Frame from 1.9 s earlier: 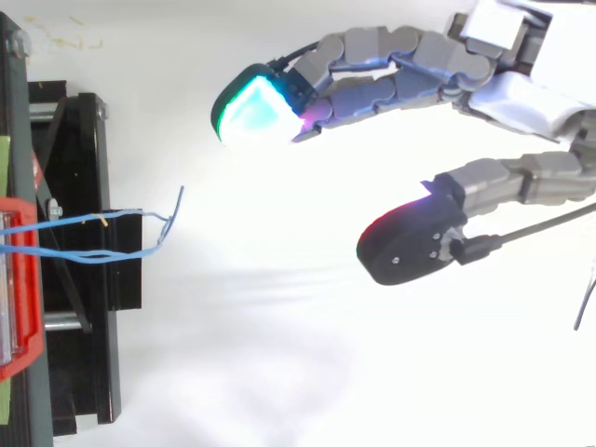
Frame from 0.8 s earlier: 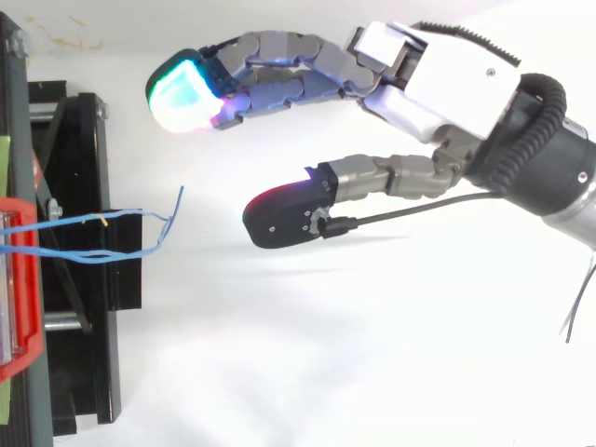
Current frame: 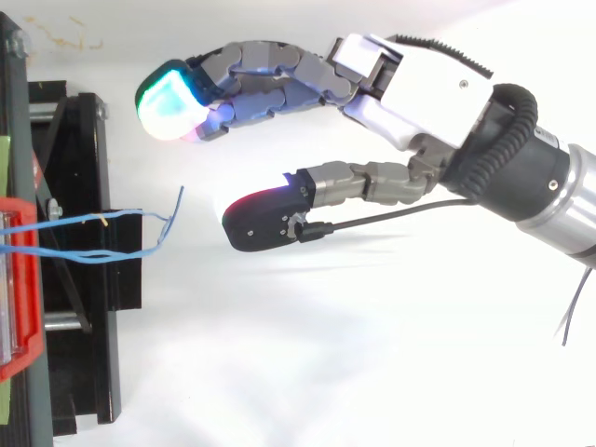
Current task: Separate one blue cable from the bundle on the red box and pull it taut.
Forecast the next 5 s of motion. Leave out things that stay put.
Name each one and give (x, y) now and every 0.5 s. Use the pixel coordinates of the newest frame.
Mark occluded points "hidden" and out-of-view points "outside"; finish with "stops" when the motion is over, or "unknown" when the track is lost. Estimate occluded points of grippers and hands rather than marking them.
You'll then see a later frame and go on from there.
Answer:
long blue cable: (98, 257) (98, 257) (98, 257) (103, 272) (109, 288) (116, 302) (128, 316) (143, 305) (143, 301) (143, 297) (144, 291)
short blue cable: (88, 218) (88, 218) (88, 223) (88, 248) (87, 272) (87, 294) (87, 300) (79, 296) (67, 286) (67, 272) (79, 250)
curved blue cable: (104, 251) (104, 251) (104, 251) (106, 275) (108, 298) (111, 318) (119, 327) (123, 321) (127, 318) (122, 313) (109, 306)
robot's hand: (232, 178) (195, 196) (177, 251) (169, 301) (171, 316) (168, 334) (177, 336) (198, 329) (204, 324) (205, 322) (206, 318)

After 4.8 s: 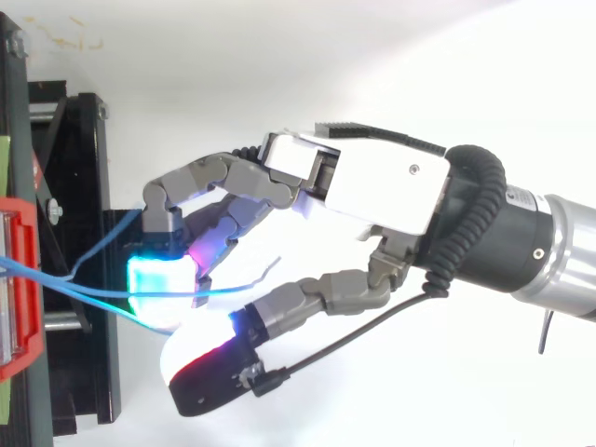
long blue cable: (143, 294) (145, 287) (148, 280) (152, 274) (158, 275) (164, 276) (173, 275) (179, 275) (183, 274) (183, 275) (172, 281)
short blue cable: (79, 259) (78, 236) (77, 213) (74, 195) (69, 195) (69, 198) (86, 206) (83, 201) (72, 196) (78, 198) (84, 202)
curved blue cable: (112, 309) (105, 301) (98, 293) (93, 284) (95, 272) (97, 262) (98, 258) (96, 251) (99, 261) (101, 248) (101, 247)
robot's hand: (207, 321) (206, 316) (208, 307) (205, 299) (223, 305) (234, 297) (233, 294) (233, 294) (243, 299) (306, 298) (340, 291)

